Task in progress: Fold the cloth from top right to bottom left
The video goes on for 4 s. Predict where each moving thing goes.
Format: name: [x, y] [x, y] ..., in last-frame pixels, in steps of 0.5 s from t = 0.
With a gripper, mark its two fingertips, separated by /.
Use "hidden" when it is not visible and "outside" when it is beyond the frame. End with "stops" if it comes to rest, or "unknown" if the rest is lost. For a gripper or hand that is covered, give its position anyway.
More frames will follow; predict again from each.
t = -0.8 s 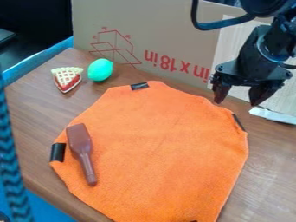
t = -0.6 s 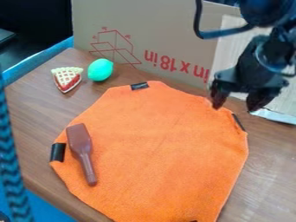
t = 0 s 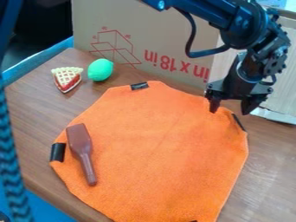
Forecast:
orange cloth: [154, 152] [154, 152] [154, 152] [155, 152] [154, 150] [141, 156] [123, 153] [108, 147] [104, 146]
black robot gripper: [213, 111]/[245, 114] [218, 117]/[250, 119] [226, 125]/[256, 127] [231, 124]/[243, 126] [223, 110]/[230, 111] [178, 106]/[182, 106] [118, 114]/[123, 113] [71, 121]/[75, 119] [65, 122]/[69, 120]

